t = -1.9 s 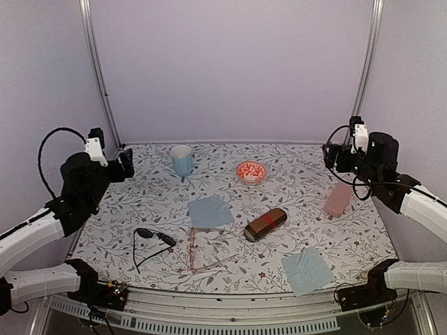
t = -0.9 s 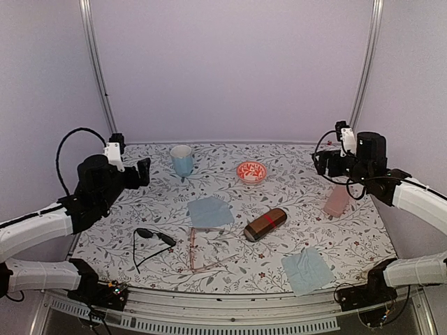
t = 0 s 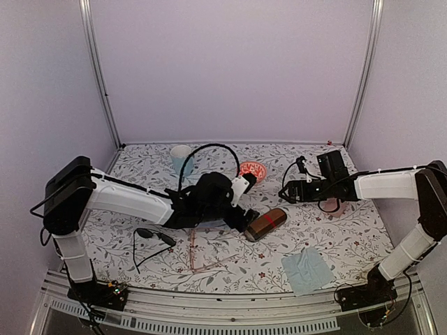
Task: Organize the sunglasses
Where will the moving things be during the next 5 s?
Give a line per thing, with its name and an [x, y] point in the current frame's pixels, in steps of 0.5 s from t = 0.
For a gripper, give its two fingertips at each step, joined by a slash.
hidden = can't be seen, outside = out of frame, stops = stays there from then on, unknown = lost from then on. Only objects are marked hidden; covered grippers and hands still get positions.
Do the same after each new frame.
brown plaid glasses case: [265, 224] [265, 224] [265, 224] [266, 224] [266, 224] [262, 222] [250, 193] [247, 173] [253, 174] [256, 175] [257, 176]
robot's left gripper: [237, 196]/[258, 215] [253, 216]/[270, 237] [255, 219]/[267, 235] [254, 219]/[267, 235] [254, 221]/[266, 237] [253, 223]/[264, 236] [232, 190]/[245, 197] [237, 183]/[247, 188] [246, 182]/[253, 187] [251, 186]/[256, 191] [251, 185]/[256, 190]
robot's right gripper: [279, 194]/[298, 193] [278, 194]/[297, 194] [278, 195]/[297, 195] [279, 196]/[298, 195] [279, 196]/[298, 196] [279, 196]/[298, 195] [275, 183]/[289, 181] [261, 182]/[266, 176] [263, 176]/[263, 167] [263, 177]/[260, 168] [263, 179]/[260, 170]

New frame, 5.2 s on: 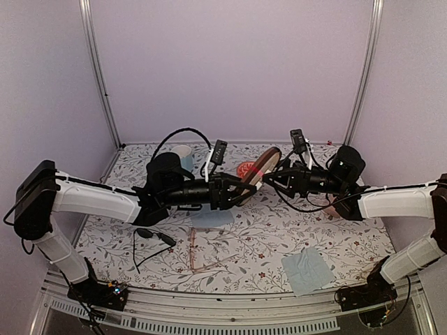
brown plaid glasses case: [258, 176] [258, 177] [256, 180] [255, 186] [254, 190] [254, 198] [250, 201] [247, 194] [248, 189] [250, 190] [250, 193]
robot's left gripper: [251, 185]/[256, 190] [251, 186]/[256, 191] [251, 187]/[255, 193] [252, 187]/[258, 195] [253, 189]/[258, 196] [251, 197]/[254, 204] [243, 200]/[248, 206] [245, 193]/[246, 202] [244, 188]/[250, 194] [247, 191]/[253, 197] [248, 193]/[253, 200]
robot's right gripper: [263, 178]/[260, 170] [263, 177]/[260, 170] [263, 178]/[260, 172] [261, 186]/[258, 179] [261, 189]/[258, 181] [265, 199]/[260, 189] [261, 200]/[259, 194] [267, 197]/[270, 193] [265, 191]/[264, 181] [257, 189]/[254, 178] [257, 189]/[252, 180]

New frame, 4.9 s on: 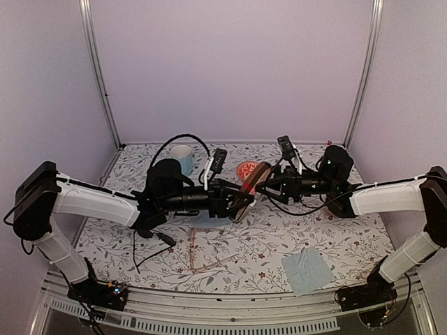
brown plaid glasses case: [250, 192] [249, 197] [247, 199] [244, 199] [242, 199] [240, 202] [240, 202] [242, 200] [252, 194] [254, 203] [256, 207]
robot's left gripper: [248, 192]/[253, 199] [247, 197]/[250, 204] [244, 199]/[247, 206] [240, 198]/[245, 204] [236, 198]/[243, 203] [233, 201]/[240, 207] [231, 200]/[238, 205] [233, 199]/[238, 205] [243, 189]/[247, 197] [246, 198]/[252, 206] [250, 200]/[254, 210]
robot's right gripper: [256, 188]/[253, 179] [257, 193]/[252, 183] [257, 195]/[254, 188] [254, 193]/[254, 189] [253, 193]/[255, 191] [252, 197]/[255, 196] [253, 197]/[256, 196] [255, 199]/[260, 198] [265, 198]/[270, 191] [270, 196]/[273, 187] [271, 195]/[276, 188]

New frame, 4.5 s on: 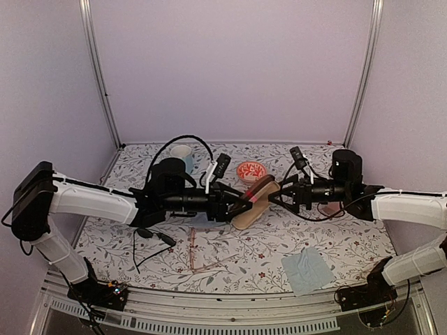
brown plaid glasses case: [254, 202] [256, 206] [258, 211] [259, 213] [258, 216] [257, 217] [263, 214] [267, 210] [267, 209] [269, 204] [270, 202]
robot's left gripper: [245, 198]/[251, 205] [250, 200]/[254, 210] [250, 204]/[253, 213] [252, 207]/[253, 214] [251, 209]/[252, 215] [250, 208]/[252, 212] [243, 202]/[247, 208] [225, 185]/[236, 192] [216, 182]/[231, 189] [207, 183]/[224, 189] [191, 192]/[211, 199]
robot's right gripper: [270, 198]/[273, 188] [271, 194]/[277, 187] [271, 202]/[275, 198] [273, 205]/[275, 203] [277, 206]/[277, 205] [277, 206]/[278, 206] [283, 207]/[283, 207] [287, 208]/[288, 209] [286, 209]/[288, 210] [288, 212]/[293, 216] [289, 210]/[299, 213]

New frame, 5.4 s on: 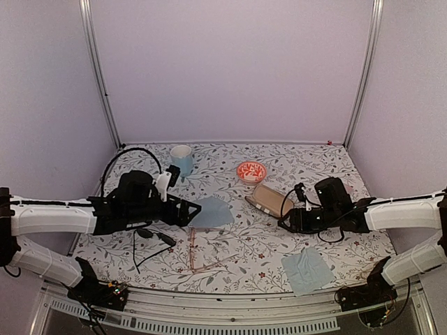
light blue cleaning cloth: [307, 271] [307, 271] [307, 271] [306, 271] [286, 257] [271, 246] stops
robot's left gripper: [180, 201]/[201, 209] [192, 209]/[212, 218] [205, 206]/[223, 216] [205, 208]/[224, 218] [197, 202]/[217, 212] [194, 202]/[214, 212] [227, 204]/[240, 212] [245, 220]/[253, 227] [245, 230]/[251, 236] [246, 234]/[250, 238] [249, 236]/[249, 236]
robot's right gripper: [279, 223]/[291, 223] [300, 233]/[314, 236] [309, 247]/[321, 249] [307, 248]/[311, 249] [268, 236]/[268, 236] [244, 236]/[256, 231] [280, 231]/[291, 230] [282, 236]/[290, 237] [280, 234]/[286, 236] [278, 233]/[283, 235] [279, 232]/[280, 232]

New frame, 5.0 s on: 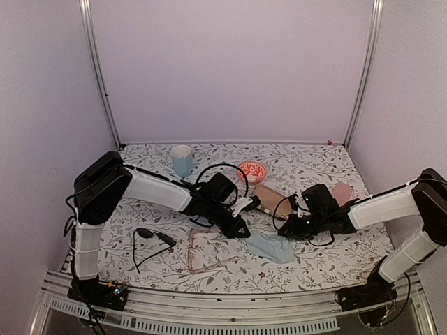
robot's left gripper: [249, 236]/[249, 236] [254, 227]/[254, 227] [257, 236]/[258, 236] [257, 246]/[257, 246] [259, 229]/[259, 229] [247, 238]/[254, 245] [247, 237]/[255, 244] [249, 235]/[256, 242] [250, 235]/[256, 241] [249, 236]/[254, 241] [253, 237]/[256, 239]
robot's right gripper: [279, 232]/[280, 232] [283, 228]/[283, 228] [282, 232]/[282, 232] [290, 246]/[290, 246] [289, 234]/[290, 234] [285, 239]/[296, 240] [283, 237]/[293, 237] [283, 239]/[291, 239] [284, 240]/[288, 240] [285, 238]/[286, 238] [285, 237]/[285, 237]

